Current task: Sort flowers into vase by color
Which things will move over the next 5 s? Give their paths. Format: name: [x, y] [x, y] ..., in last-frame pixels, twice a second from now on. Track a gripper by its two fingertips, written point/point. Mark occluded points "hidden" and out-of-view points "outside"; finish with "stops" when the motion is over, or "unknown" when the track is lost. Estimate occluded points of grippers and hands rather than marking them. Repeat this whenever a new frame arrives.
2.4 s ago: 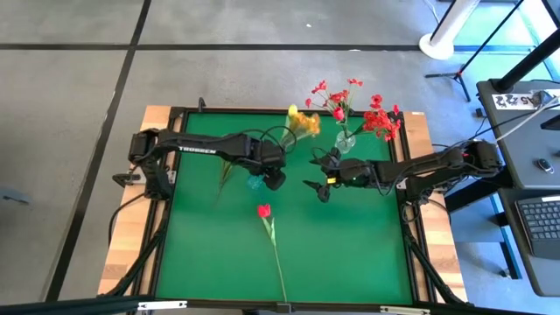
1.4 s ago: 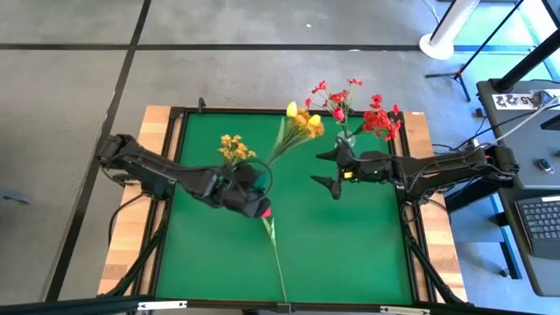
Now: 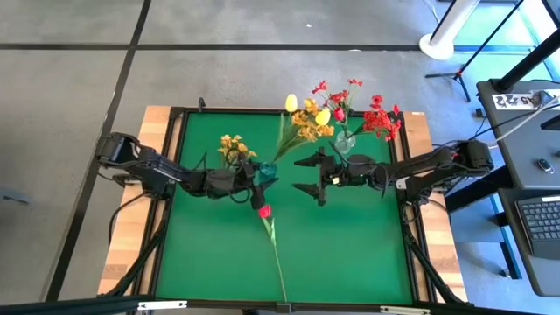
blue glass vase: [268, 171] [275, 176] [281, 181] [280, 182] [280, 183] [283, 182] stops
yellow-orange flower bunch: [231, 160] [231, 160] [231, 160] [231, 160] [231, 160] [231, 160] [231, 160] [231, 160] [231, 160] [251, 145] [259, 139]
robot's left gripper: [272, 166]/[277, 178] [282, 173]/[286, 186] [288, 176]/[291, 190] [287, 177]/[290, 190] [285, 172]/[290, 189] [272, 174]/[278, 190] [221, 171]/[235, 179] [216, 172]/[230, 178] [222, 176]/[231, 180] [238, 162]/[239, 162] [250, 147]/[250, 148]
robot's right gripper: [293, 185]/[294, 164] [287, 183]/[288, 164] [280, 184]/[280, 165] [280, 181]/[280, 172] [280, 182]/[281, 174] stops

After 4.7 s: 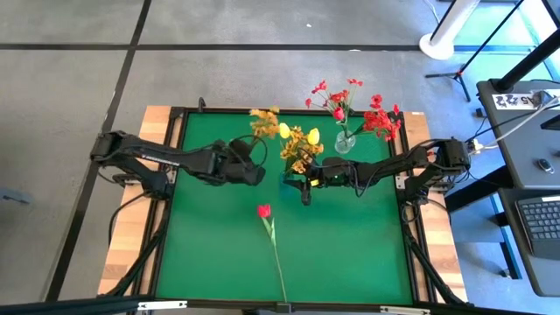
blue glass vase: [286, 181] [284, 183] [283, 185] [282, 185] [282, 186] [281, 187] [281, 187] [280, 187] [277, 187] [274, 185] [274, 178]
yellow-orange flower bunch: [261, 137] [259, 140] [256, 144] [262, 147] [268, 150] [274, 152] [278, 153] [283, 153] [286, 155] [284, 165] [273, 178]
robot's left gripper: [248, 152]/[248, 152] [262, 157]/[263, 157] [265, 164]/[265, 164] [281, 162]/[281, 163] [288, 162]/[288, 163] [280, 170]/[280, 170] [281, 166]/[281, 166] [283, 164]/[283, 164] [285, 171]/[285, 172] [283, 175]/[283, 176] [274, 174]/[276, 181]
robot's right gripper: [283, 180]/[284, 172] [283, 180]/[284, 173] [281, 185]/[281, 176] [281, 184]/[281, 176] [281, 185]/[281, 177] [281, 185]/[282, 177] [281, 186]/[281, 178] [281, 186]/[280, 178] [279, 184]/[279, 176] [275, 182]/[275, 173] [273, 176]/[274, 167]

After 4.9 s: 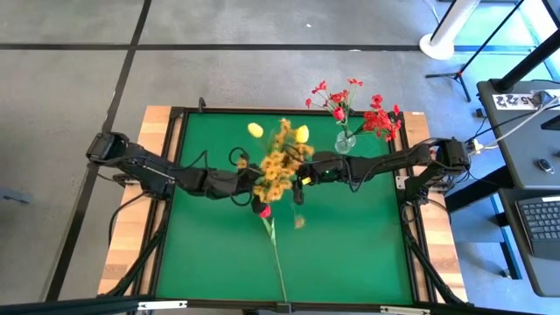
blue glass vase: [274, 179] [277, 173] [278, 171] [278, 166] [275, 164] [275, 164] [275, 164] [277, 163] [279, 163] [279, 166] [279, 168]
yellow-orange flower bunch: [275, 182] [266, 164] [266, 158] [267, 148] [265, 140] [264, 141] [264, 139] [268, 136] [272, 135] [267, 143] [264, 149]
robot's left gripper: [277, 175]/[279, 181] [263, 169]/[268, 181] [249, 162]/[255, 174] [218, 153]/[229, 164] [217, 159]/[226, 169] [218, 163]/[227, 172] stops
robot's right gripper: [273, 177]/[274, 169] [271, 171]/[273, 163] [273, 170]/[275, 162] [274, 157]/[278, 150] [271, 155]/[276, 149] [271, 155]/[275, 149] [269, 160]/[276, 149] [273, 162]/[282, 149] [274, 168]/[281, 155] [272, 172]/[279, 158] [274, 173]/[280, 159]

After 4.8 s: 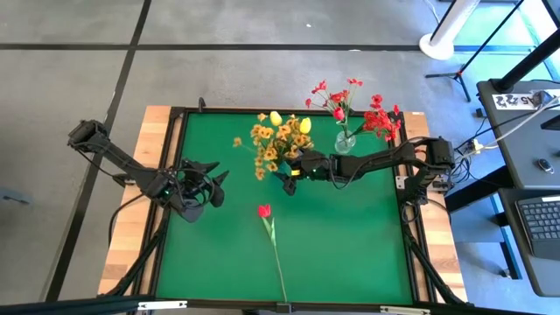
robot's left gripper: [220, 164]/[228, 172] [220, 164]/[228, 172] [220, 163]/[228, 171] [220, 163]/[228, 171] [220, 163]/[228, 171] [220, 164]/[228, 172] [220, 164]/[228, 172] [221, 163]/[230, 170] [227, 173]/[235, 180] [231, 183]/[238, 191] [230, 187]/[237, 195]
robot's right gripper: [272, 173]/[279, 159] [274, 172]/[281, 158] [278, 175]/[285, 161] [282, 181]/[288, 167] [283, 176]/[290, 162] [289, 172]/[297, 158] [296, 182]/[303, 166] [286, 236]/[290, 218] [266, 247]/[273, 233] [260, 241]/[271, 227] [267, 240]/[278, 228]

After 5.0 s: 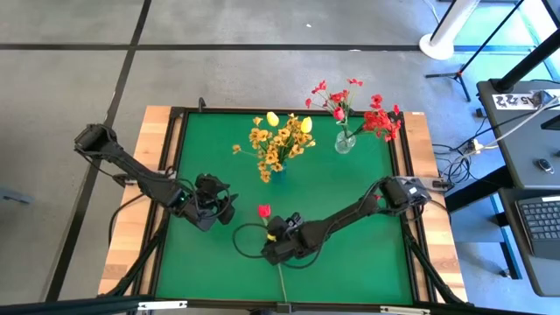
red tulip: [273, 241] [282, 238] [275, 235] [267, 246] [273, 237] [301, 196] [329, 155] [349, 137] [367, 124] [365, 113] [354, 112]
robot's left gripper: [230, 187]/[237, 195] [230, 187]/[238, 195] [230, 187]/[237, 196] [230, 187]/[237, 196] [229, 187]/[236, 196] [229, 186]/[237, 195] [230, 184]/[237, 192] [229, 182]/[237, 191] [230, 174]/[239, 182] stops
robot's right gripper: [267, 240]/[278, 228] [279, 238]/[283, 233] [274, 236]/[274, 235] [267, 264]/[267, 264] [267, 240]/[267, 239] [308, 197]/[308, 197] [324, 144]/[324, 144] [357, 137]/[357, 137] [368, 119]/[368, 118] [364, 106]/[364, 106] [352, 111]/[353, 110]

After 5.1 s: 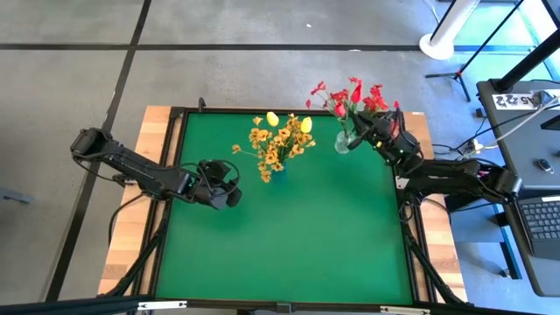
red tulip: [352, 112] [340, 124] [338, 128] [340, 127] stops
robot's left gripper: [231, 170]/[239, 178] [231, 172]/[239, 180] [232, 176]/[240, 183] [231, 173]/[240, 180] [238, 177]/[245, 185] [242, 158]/[245, 163] [218, 150]/[218, 150] [224, 163]/[224, 163] [217, 163]/[217, 163] [222, 166]/[222, 166] [222, 162]/[222, 162]
robot's right gripper: [351, 111]/[353, 110] [342, 122]/[349, 115] [343, 128]/[353, 116] [353, 131]/[362, 118] [379, 157]/[376, 136] [366, 159]/[364, 150] [366, 150]/[366, 149] [358, 161]/[358, 160] [353, 174]/[353, 173] [348, 175]/[349, 174] [348, 175]/[348, 174]

